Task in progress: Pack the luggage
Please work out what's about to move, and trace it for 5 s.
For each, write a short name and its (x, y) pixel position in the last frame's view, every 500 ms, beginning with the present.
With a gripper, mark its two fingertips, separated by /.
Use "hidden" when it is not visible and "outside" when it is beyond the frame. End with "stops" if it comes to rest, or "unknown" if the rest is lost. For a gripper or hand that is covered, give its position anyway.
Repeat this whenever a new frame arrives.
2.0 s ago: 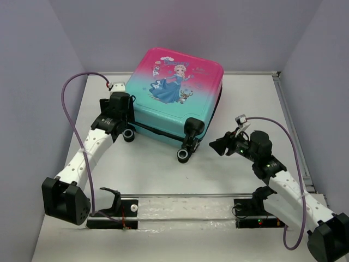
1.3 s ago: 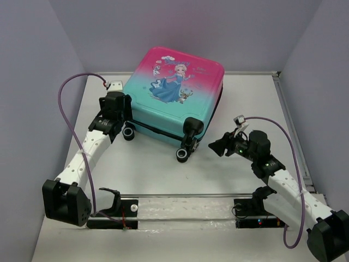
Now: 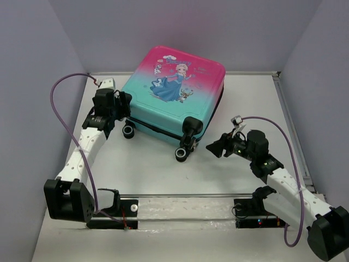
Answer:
pink and teal suitcase: (174, 97) (174, 97) (175, 97) (178, 98) (181, 99) (196, 103) (191, 106) (194, 108) (198, 109) (200, 108) (189, 101)
left gripper: (123, 93)/(128, 113) (123, 93)/(129, 113) (123, 96)/(130, 114) (127, 99)/(134, 117) (134, 104)/(138, 122) (148, 111)/(154, 129) (143, 115)/(149, 134) (146, 121)/(155, 139) (150, 124)/(162, 141) (154, 125)/(167, 142) (174, 130)/(186, 146)
right gripper: (206, 147)/(218, 157) (204, 149)/(216, 159) (199, 150)/(208, 161) (201, 145)/(206, 156) (200, 145)/(203, 148) (184, 144)/(187, 145) (163, 147)/(169, 158) (154, 168)/(169, 179) (195, 131)/(205, 140) (229, 86)/(233, 94) (207, 68)/(216, 74)

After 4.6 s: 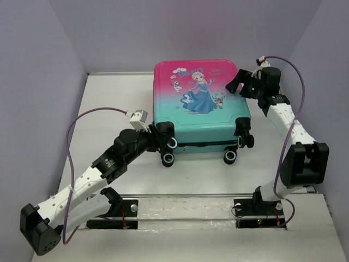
pink and teal suitcase: (200, 108) (185, 99) (181, 102) (181, 102) (181, 102) (181, 102) (181, 102) (182, 102) (187, 100) (192, 96) (192, 94)
left gripper: (155, 126)/(170, 142) (181, 131)/(193, 147) (185, 131)/(198, 146) (182, 138)/(196, 154) (191, 144)/(203, 158) (195, 142)/(208, 155) (196, 138)/(209, 151) (202, 133)/(210, 150) (197, 131)/(206, 149) (188, 126)/(198, 143) (182, 122)/(192, 139)
right gripper: (226, 86)/(232, 93) (200, 61)/(209, 67) (219, 82)/(233, 97) (214, 147)/(226, 158) (210, 143)/(219, 152) (207, 140)/(213, 147) (205, 140)/(210, 146) (208, 145)/(211, 154) (207, 149)/(213, 163) (192, 171)/(203, 183) (190, 170)/(201, 180)

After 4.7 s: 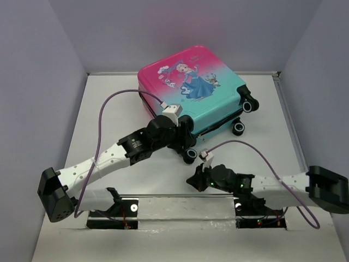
left gripper: (185, 123)/(195, 140) (180, 122)/(190, 138) (177, 121)/(188, 136) (179, 120)/(191, 135) (176, 120)/(189, 135) (170, 120)/(184, 136) (163, 121)/(178, 137) (161, 121)/(175, 138) (171, 117)/(181, 135) (174, 121)/(184, 139) (171, 123)/(184, 139)
right gripper: (187, 181)/(199, 191) (192, 165)/(201, 175) (195, 151)/(202, 162) (192, 144)/(199, 155) (193, 139)/(199, 149) (195, 136)/(200, 144) (197, 134)/(202, 139) (209, 132)/(212, 135) (171, 146)/(174, 157) (163, 164)/(172, 177) (182, 142)/(184, 158)

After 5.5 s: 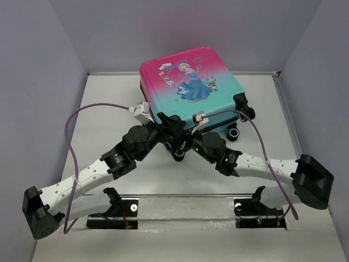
left gripper: (160, 114)/(185, 124) (158, 121)/(181, 131) (158, 132)/(176, 142) (159, 142)/(170, 153) (167, 142)/(175, 150) (169, 143)/(176, 149) (172, 145)/(179, 148) (172, 143)/(179, 146) (164, 140)/(170, 142) (157, 140)/(163, 144) (157, 144)/(162, 150)
right gripper: (179, 136)/(183, 150) (175, 133)/(180, 147) (170, 128)/(176, 144) (165, 124)/(172, 141) (166, 124)/(173, 141) (166, 123)/(174, 140) (167, 124)/(174, 141) (170, 128)/(178, 144) (178, 139)/(186, 154) (172, 142)/(186, 147) (151, 133)/(181, 116)

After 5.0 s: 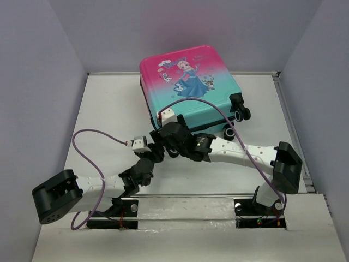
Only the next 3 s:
left gripper: (157, 144)/(162, 150) (159, 138)/(165, 145) (162, 136)/(166, 140) (163, 136)/(166, 139) (160, 135)/(163, 136) (140, 111)/(142, 128) (135, 109)/(135, 130)
right gripper: (151, 133)/(181, 116) (159, 129)/(177, 116) (162, 126)/(179, 116) (170, 135)/(183, 126) (183, 147)/(191, 136) (185, 146)/(195, 134) (195, 131)/(216, 116)

